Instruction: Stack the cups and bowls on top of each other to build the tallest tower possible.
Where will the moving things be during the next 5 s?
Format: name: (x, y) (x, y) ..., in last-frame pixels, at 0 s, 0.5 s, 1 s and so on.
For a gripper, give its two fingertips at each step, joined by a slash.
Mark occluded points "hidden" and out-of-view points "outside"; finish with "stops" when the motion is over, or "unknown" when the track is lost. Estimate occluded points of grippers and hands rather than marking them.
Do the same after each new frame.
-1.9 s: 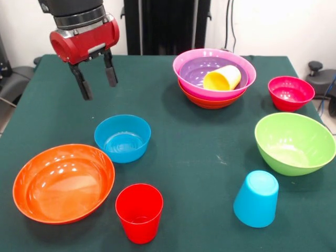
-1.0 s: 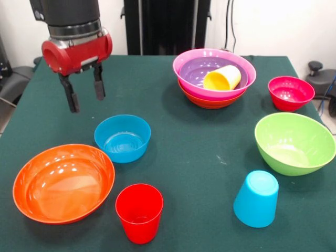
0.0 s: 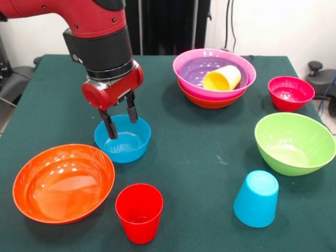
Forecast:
translucent blue bowl: (123, 139) (123, 139) (123, 139) (123, 139) (123, 139) (123, 139) (123, 139) (125, 136) (122, 140) (113, 135) (108, 105)
wide shallow orange bowl: (64, 184) (64, 184) (64, 184) (64, 184) (64, 184) (64, 184) (64, 184) (64, 184) (64, 184) (57, 190) (55, 191)
gripper: (135, 124)/(120, 135) (129, 121)/(115, 133) (132, 116)/(119, 128) (142, 109)/(130, 121) (141, 109)/(130, 120) (143, 114)/(132, 126) (148, 120)/(138, 131) (151, 126)/(142, 136) (144, 136)/(144, 136) (137, 130)/(137, 130) (128, 102)/(128, 102)

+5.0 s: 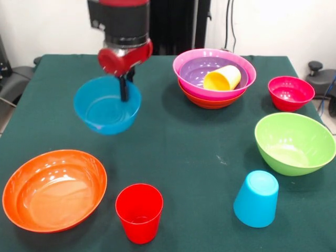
translucent blue bowl: (108, 105) (153, 74) (180, 53) (200, 46) (257, 60) (277, 55) (292, 36) (292, 17) (278, 51) (264, 93) (267, 117)
gripper: (129, 100)/(129, 100) (176, 70)/(176, 70) (208, 52)/(208, 52) (223, 48)/(223, 48) (278, 62)/(278, 62) (307, 71)/(307, 71) (315, 43)/(315, 43) (323, 19)/(323, 19) (306, 57)/(306, 57) (286, 104)/(286, 104) (289, 127)/(289, 127)

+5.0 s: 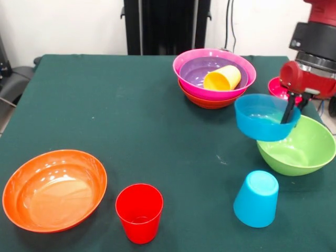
translucent blue bowl: (267, 117) (290, 125) (292, 144) stops
gripper: (289, 127)/(289, 127) (311, 135)/(311, 135) (322, 148)/(306, 145) (326, 153)/(307, 149) (315, 151)/(286, 146) (234, 149)/(201, 143) (161, 166)/(129, 162) (148, 173)/(121, 176) (194, 168)/(174, 179) (216, 171)/(199, 185) (209, 173)/(191, 187)

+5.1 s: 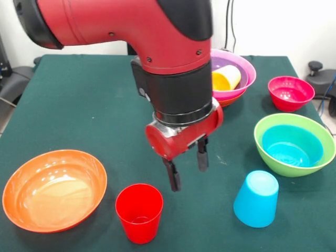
gripper: (204, 172)/(185, 186) (175, 166)/(155, 181) (154, 167)/(134, 183) (159, 173)/(140, 189) (162, 174)/(144, 191) (162, 175)/(144, 192) (163, 179)/(146, 196) (160, 185)/(144, 201) (156, 190)/(140, 205) (156, 192)/(140, 208) (157, 198)/(143, 212)

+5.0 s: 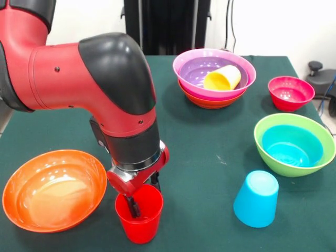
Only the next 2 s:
red plastic cup: (140, 213) (120, 204) (119, 166) (134, 97) (141, 48)
gripper: (157, 197)/(142, 212) (140, 203)/(140, 203) (137, 176)/(137, 176) (151, 99)/(151, 99) (158, 31)/(158, 31)

